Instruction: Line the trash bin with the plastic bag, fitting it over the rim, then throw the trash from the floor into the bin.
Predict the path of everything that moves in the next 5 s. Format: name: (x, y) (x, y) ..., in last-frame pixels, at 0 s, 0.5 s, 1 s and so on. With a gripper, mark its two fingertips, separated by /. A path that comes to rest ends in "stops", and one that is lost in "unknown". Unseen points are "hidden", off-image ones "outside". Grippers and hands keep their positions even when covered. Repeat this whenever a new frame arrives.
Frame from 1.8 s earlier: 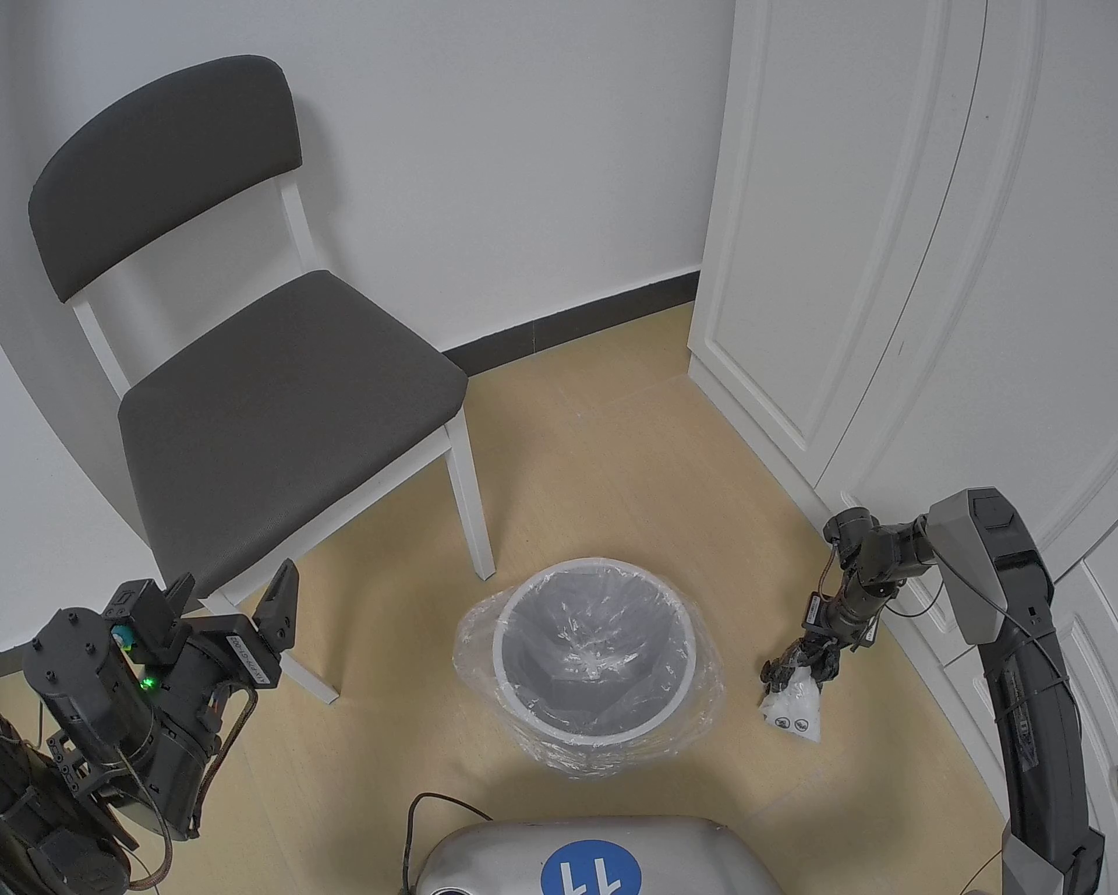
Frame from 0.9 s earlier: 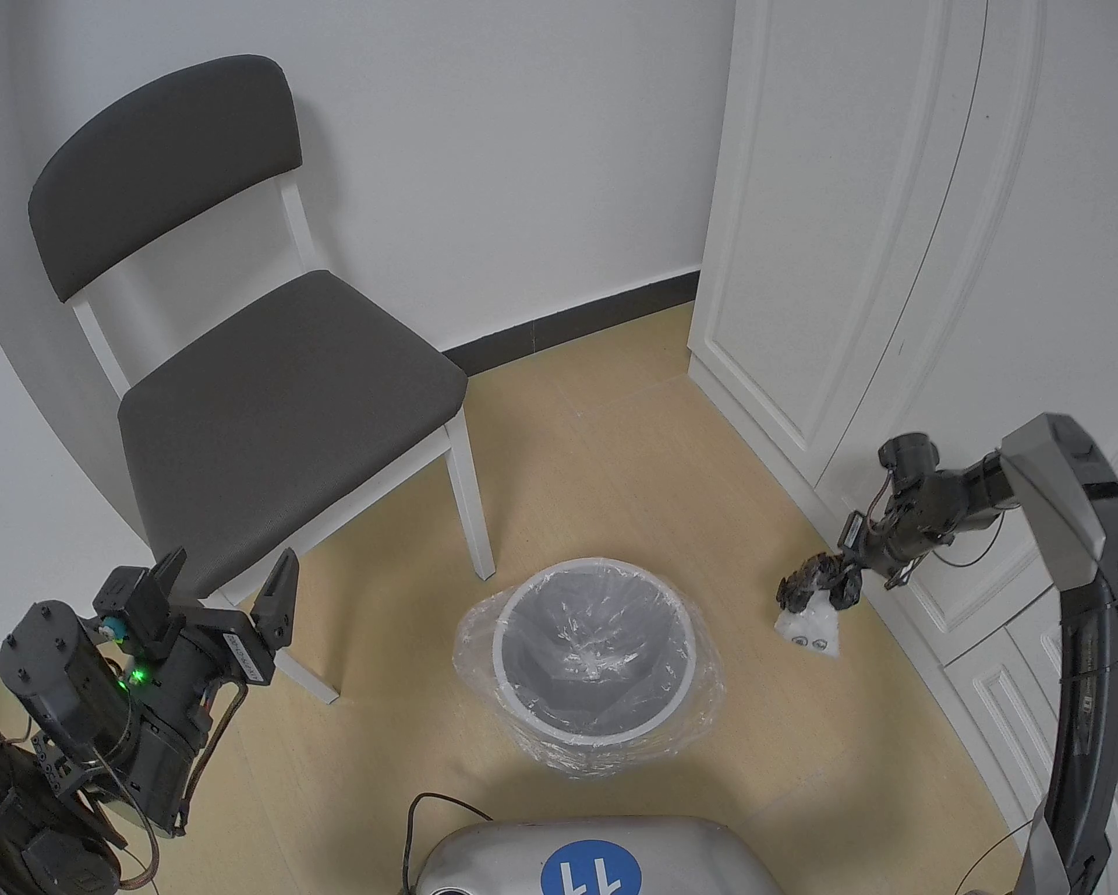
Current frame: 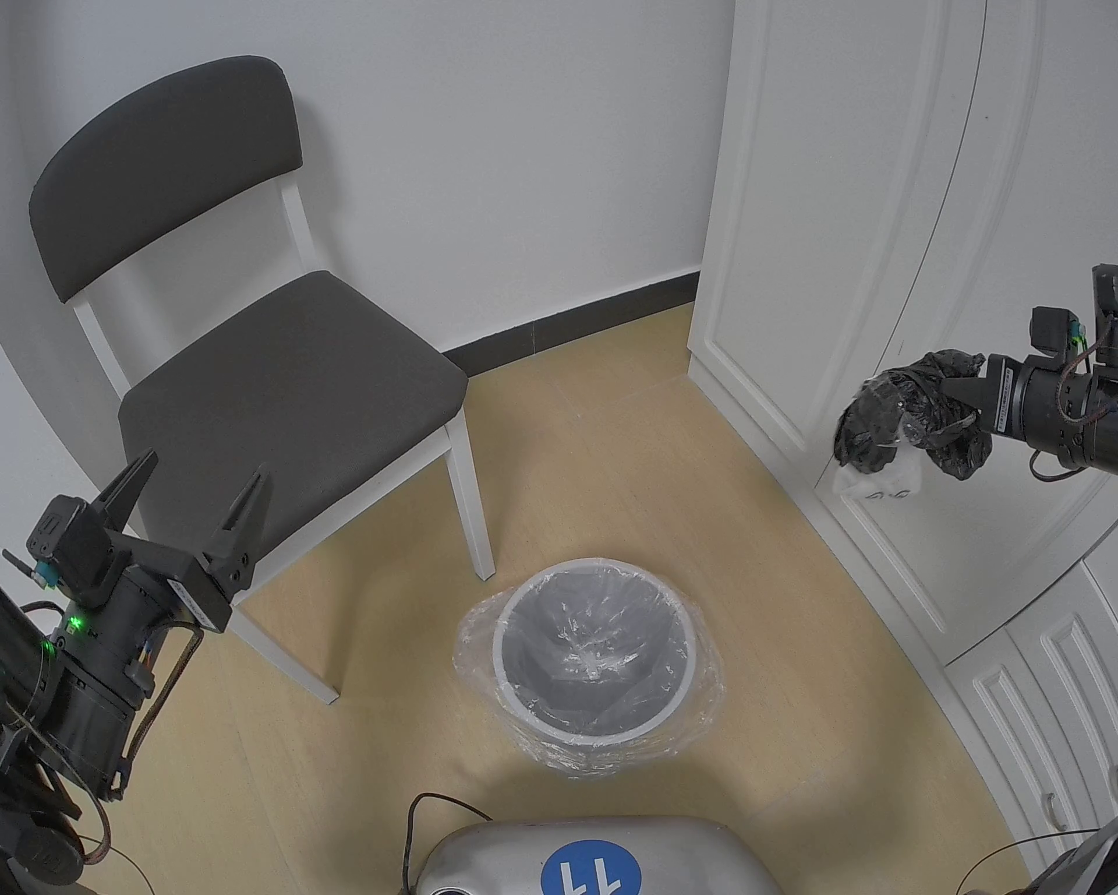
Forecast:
crumpled black plastic bag with white label: (905, 421) (825, 509) (713, 579) (633, 606) (601, 642) (589, 642) (597, 656) (602, 639) (601, 637) (587, 692) (585, 668)
robot's left gripper: (153, 458)/(262, 472) (141, 456)/(253, 478) (114, 433)/(225, 453) (95, 415)/(206, 434) (92, 416)/(203, 435) (92, 419)/(203, 438) (93, 420)/(204, 440) (94, 421)/(205, 442) (94, 422)/(206, 445) stops
robot's right gripper: (944, 388)/(947, 389) (851, 471)/(854, 470) (734, 547)/(738, 546) (652, 566)/(656, 565) (621, 616)/(625, 615) (605, 628)/(609, 626) (617, 642)/(621, 640) (618, 608)/(622, 607) (622, 619)/(626, 617) (607, 704)/(610, 701) (606, 640)/(610, 639)

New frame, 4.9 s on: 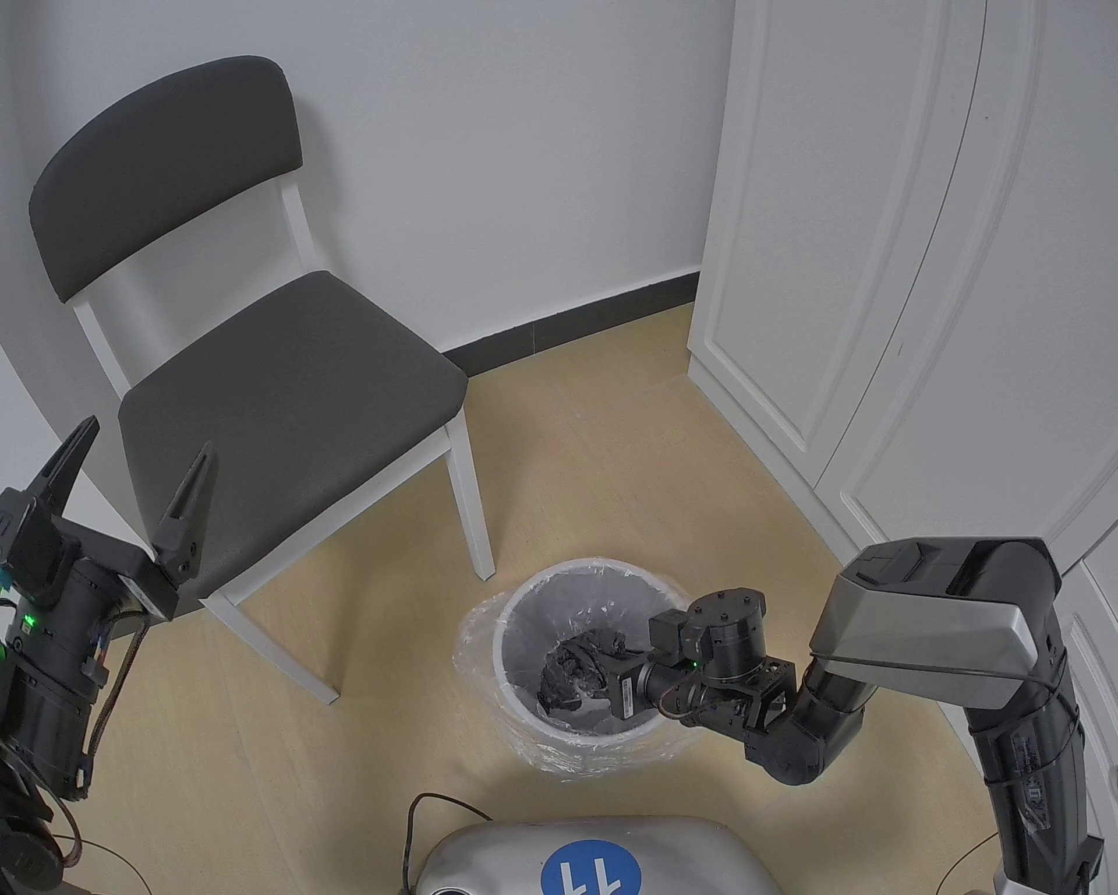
crumpled black plastic bag with white label: (582, 671) (597, 654) (597, 655) (597, 677) stops
robot's left gripper: (95, 426)/(207, 450) (95, 426)/(207, 450) (94, 423)/(205, 446) (93, 424)/(205, 447) (94, 424)/(205, 447) (102, 435)/(214, 461) (45, 407)/(147, 413) (0, 355)/(92, 347) (1, 351)/(90, 344) (18, 371)/(109, 372) (24, 390)/(115, 394)
robot's right gripper: (603, 655)/(606, 653) (614, 638)/(618, 637) (613, 639)/(617, 638) (582, 633)/(632, 620) (568, 627)/(641, 608) (588, 641)/(663, 609) (674, 576)/(752, 544) (773, 437)/(858, 429) (884, 335)/(974, 341) (994, 337)/(1076, 341) (1075, 390)/outside

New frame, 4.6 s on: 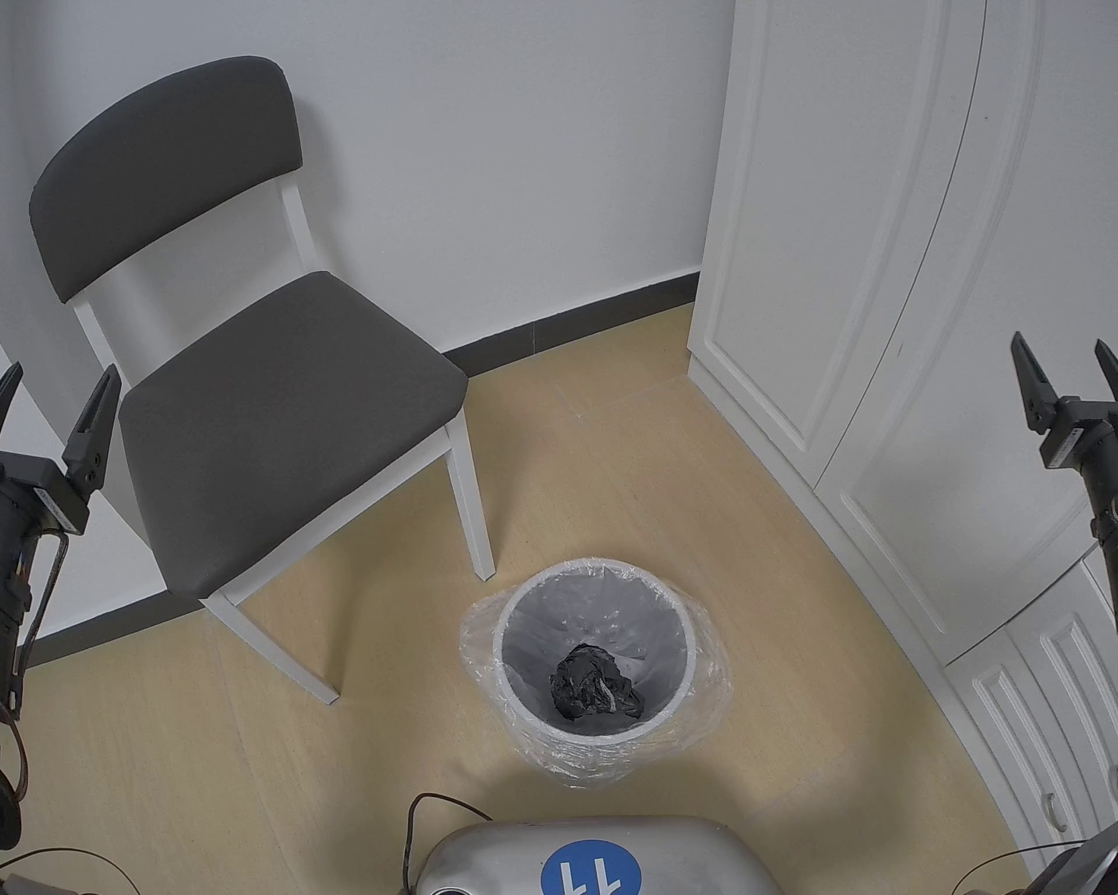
robot's left gripper: (18, 372)/(110, 373) (23, 398)/(114, 403) (6, 435)/(93, 443) outside/(51, 488) outside outside outside outside outside outside/(28, 723) (27, 730)/(106, 771)
robot's right gripper: (1020, 338)/(1098, 345) (1081, 398)/outside outside outside outside outside outside outside outside outside outside

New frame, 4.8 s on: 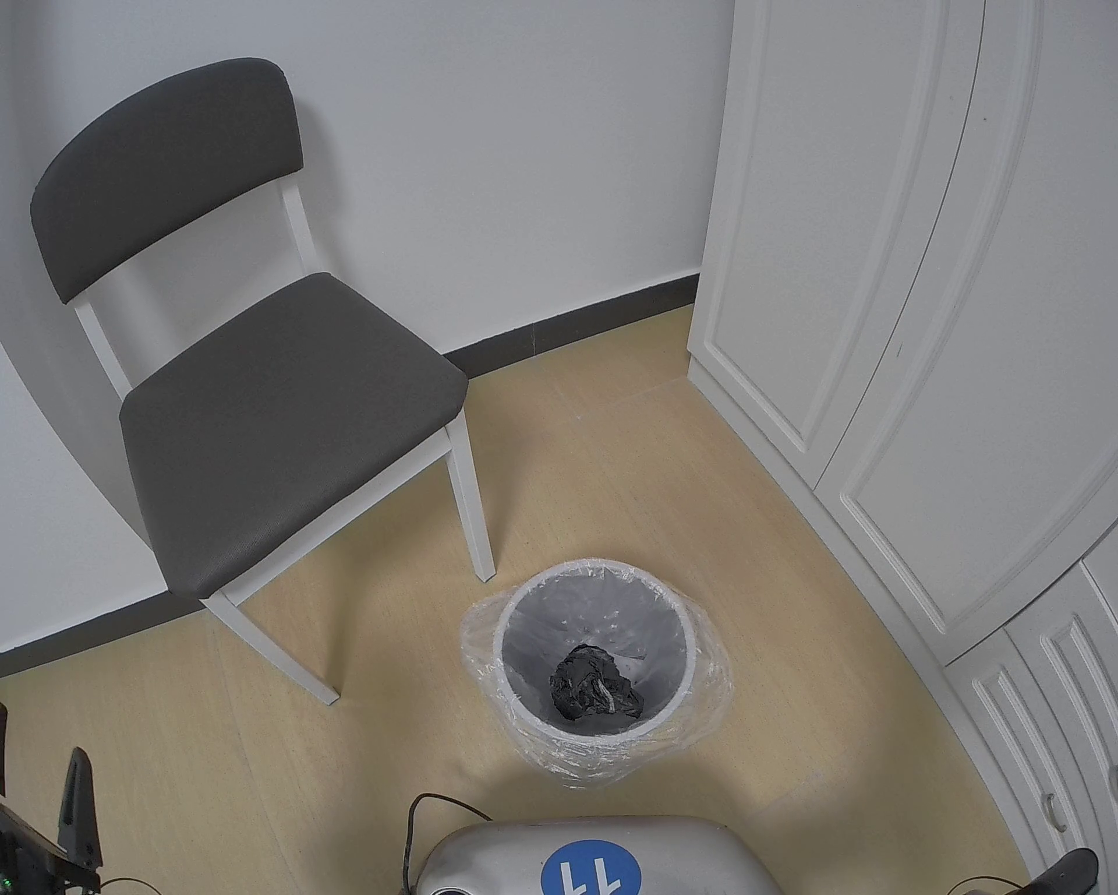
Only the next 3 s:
robot's left gripper: (3, 707)/(77, 748) (38, 741)/(115, 779) (50, 752)/(130, 792) stops
robot's right gripper: outside outside (1084, 717)/outside (1058, 743)/(1114, 712) (1043, 760)/(1102, 721) stops

